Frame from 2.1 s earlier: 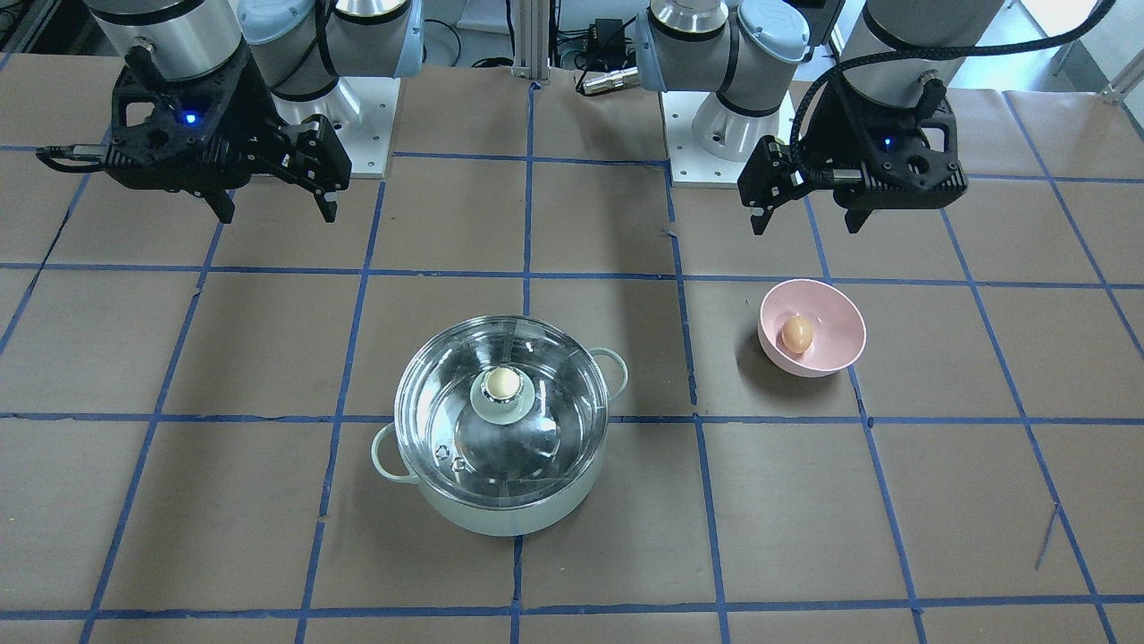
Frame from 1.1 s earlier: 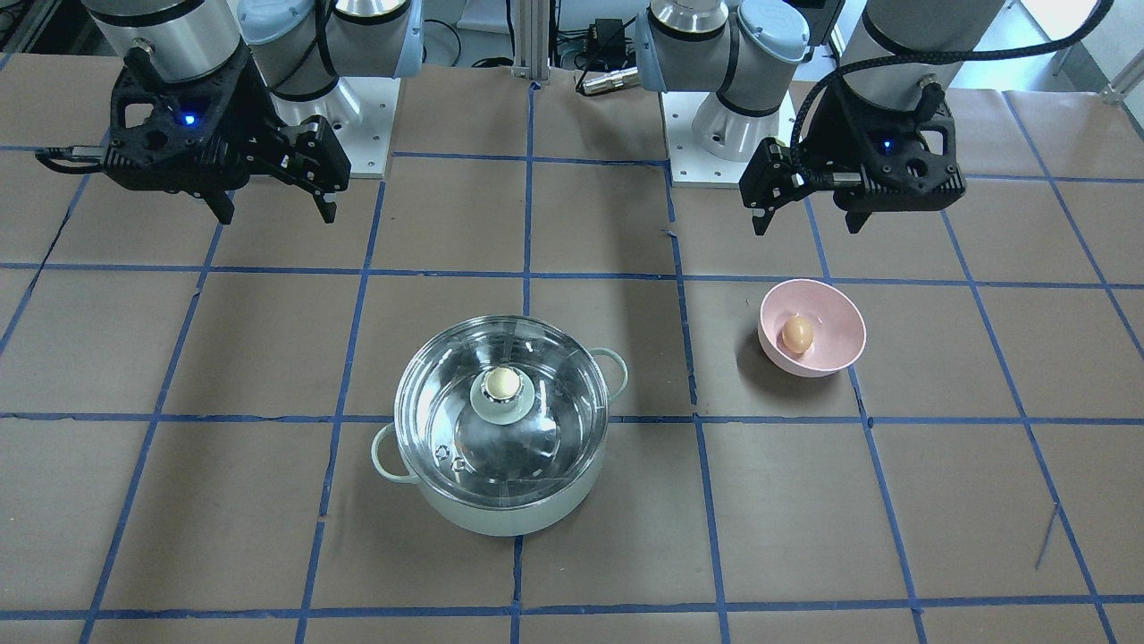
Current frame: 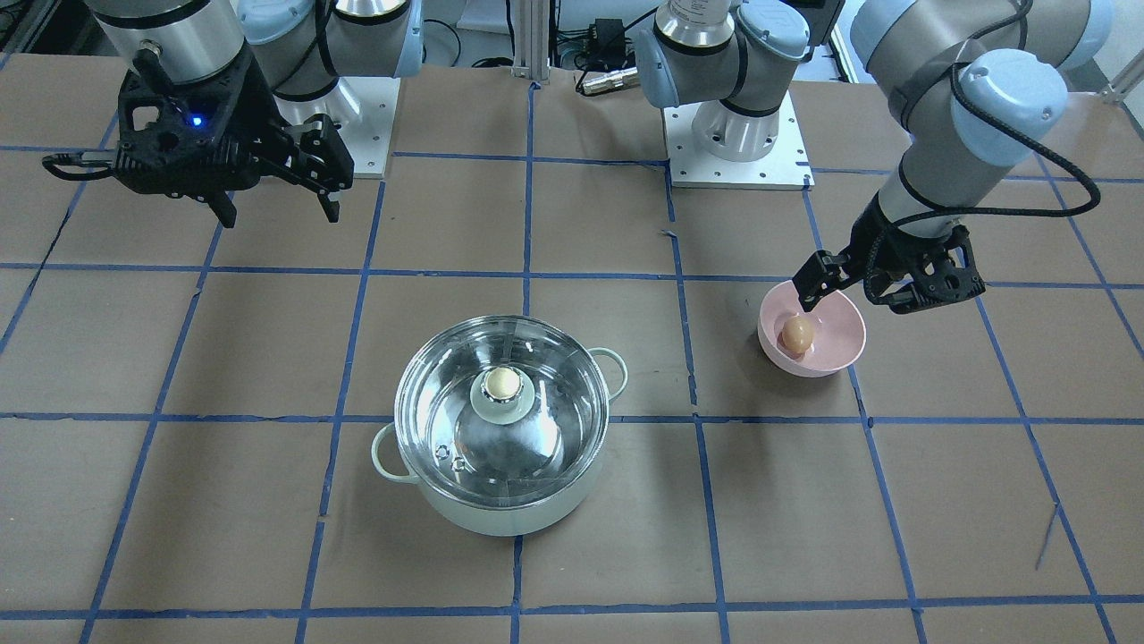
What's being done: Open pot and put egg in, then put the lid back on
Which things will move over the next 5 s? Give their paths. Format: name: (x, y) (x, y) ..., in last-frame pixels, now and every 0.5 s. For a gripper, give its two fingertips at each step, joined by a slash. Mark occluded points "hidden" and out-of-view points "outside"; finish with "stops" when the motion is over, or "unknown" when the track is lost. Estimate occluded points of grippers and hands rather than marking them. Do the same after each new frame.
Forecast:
robot's left gripper: (867, 291)/(804, 305) (856, 305)/(798, 321) (861, 316)/(806, 333) (842, 319)/(788, 335) (832, 317)/(780, 332) (834, 320)/(779, 332) (842, 328)/(785, 336) (845, 333)/(788, 337) (834, 339)/(777, 338) stops

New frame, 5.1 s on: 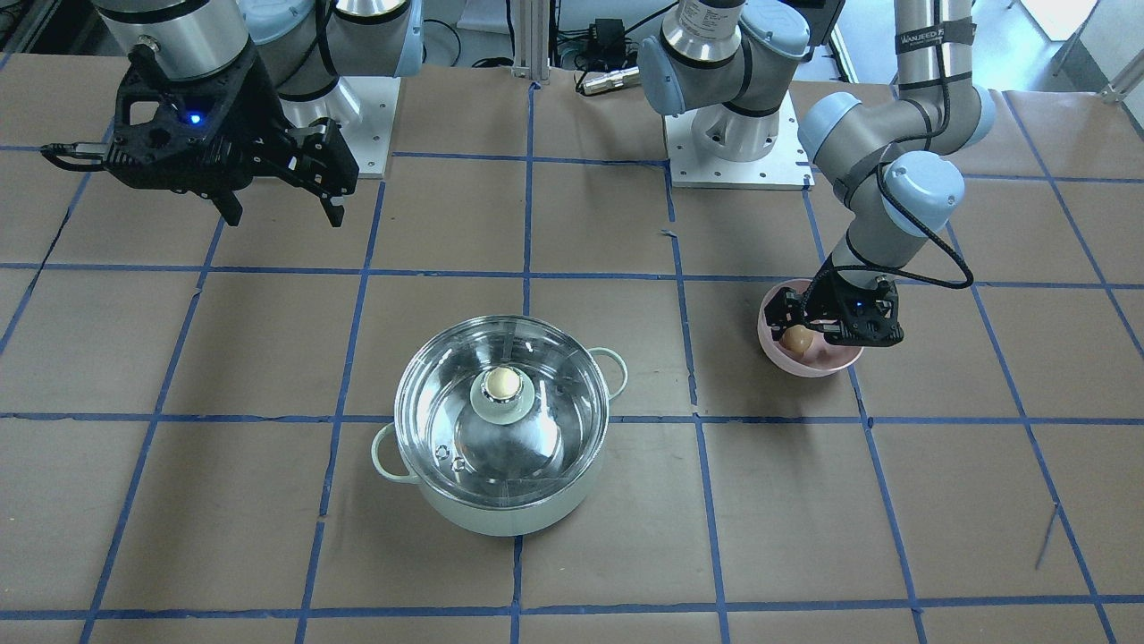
robot's left gripper: (831, 339)/(773, 337) (827, 342)/(775, 341) (811, 340)/(777, 340) (807, 341)/(779, 341) (815, 344)/(786, 345) (827, 337)/(797, 338) (826, 330)/(795, 332) (808, 327)/(775, 330) (799, 326)/(766, 329) stops
robot's right gripper: (330, 222)/(235, 220) (328, 223)/(232, 221) (323, 222)/(226, 221) (315, 223)/(218, 223) (307, 225)/(209, 225) (303, 226)/(205, 225) (316, 248)/(216, 249) (446, 376)/(358, 377) (527, 408)/(449, 406) (533, 400)/(459, 398) (527, 398)/(474, 397)

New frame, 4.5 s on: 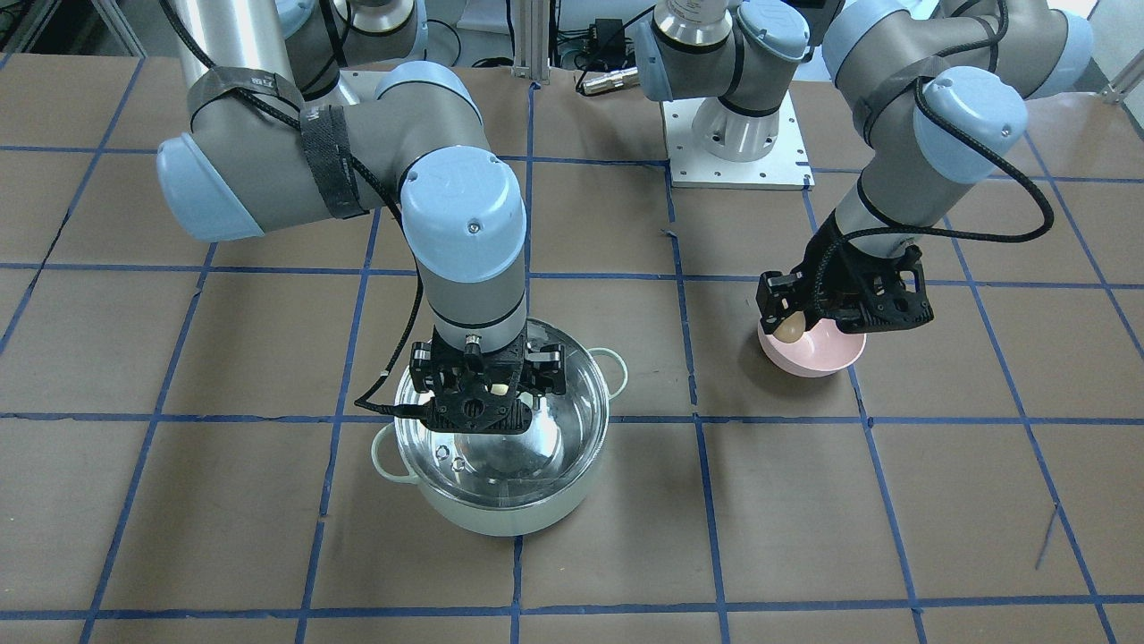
glass pot lid: (502, 408) (501, 408) (499, 407) (449, 358) (379, 292) (321, 237) (319, 234) (317, 232) (315, 229) (315, 227) (350, 256)
brown egg: (790, 326) (791, 320) (791, 315) (769, 315) (710, 343) (654, 372) (624, 392) (594, 412) (567, 429) stops
robot's left gripper: (798, 327)/(765, 330) (799, 324)/(766, 327) (800, 315)/(767, 319) (773, 315)/(738, 319) (705, 359)/(671, 365) (621, 377)/(586, 386) (597, 398)/(562, 407) (580, 411)/(542, 419) (661, 383)/(592, 397) (792, 304)/(712, 306) (843, 225)/(755, 228)
robot's right gripper: (533, 399)/(460, 398) (526, 398)/(475, 398) (517, 393)/(473, 392) (453, 321)/(403, 319) (340, 228)/(289, 226) (328, 207)/(277, 205) (322, 210)/(270, 209) (324, 206)/(272, 205) (325, 202)/(273, 201) (323, 201)/(271, 199) (348, 220)/(293, 220)

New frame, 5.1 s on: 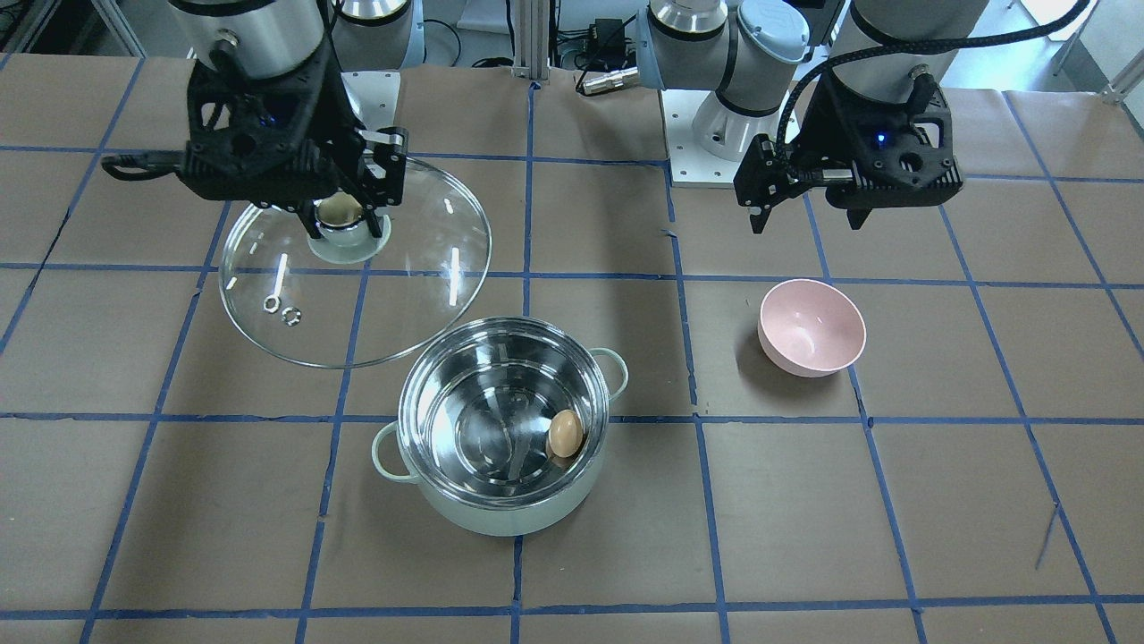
glass pot lid: (356, 261) (459, 375) (495, 401) (509, 408) stops
robot's left gripper: (846, 223)/(758, 226) (854, 218)/(764, 223) (859, 213)/(771, 217) (867, 209)/(779, 213) (879, 199)/(791, 205) (884, 198)/(794, 204) (881, 199)/(792, 204) (878, 201)/(789, 206) stops
robot's right gripper: (367, 231)/(312, 232) (476, 354)/(426, 354) (528, 389)/(483, 388) (530, 390)/(486, 392) (527, 391)/(484, 393) (522, 393)/(479, 396) (521, 394)/(479, 397) (520, 396)/(477, 399) (519, 399)/(474, 402) (479, 331)/(392, 331) (359, 214)/(263, 205)

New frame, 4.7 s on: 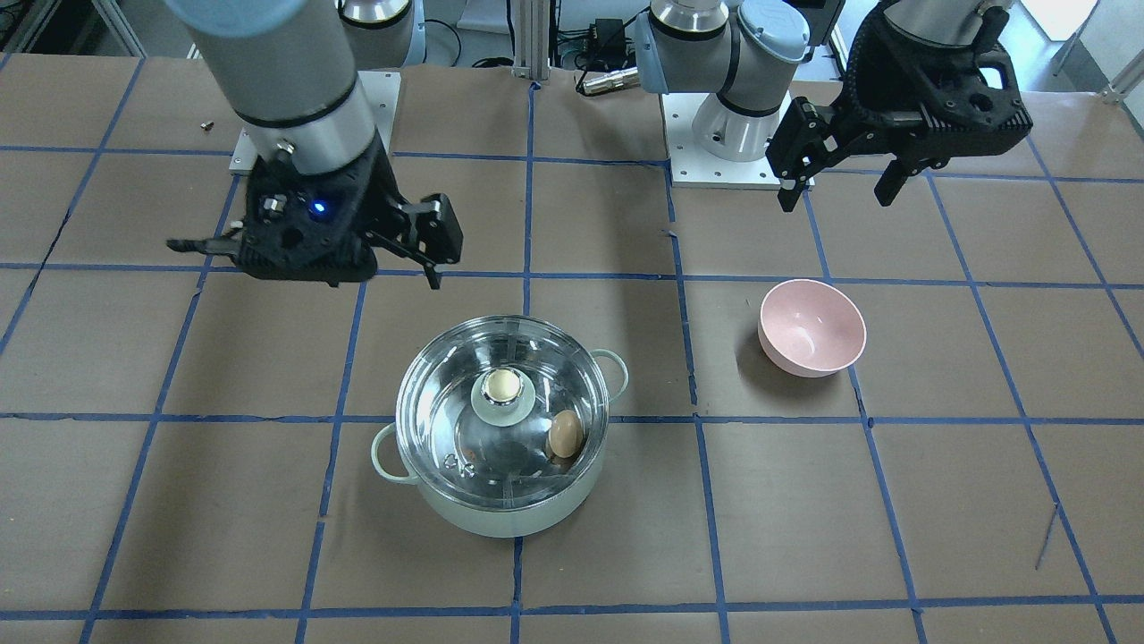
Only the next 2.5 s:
robot's right gripper: (428, 283)/(336, 280) (349, 206)/(255, 196) (343, 204)/(250, 195) (339, 222)/(243, 215) stops

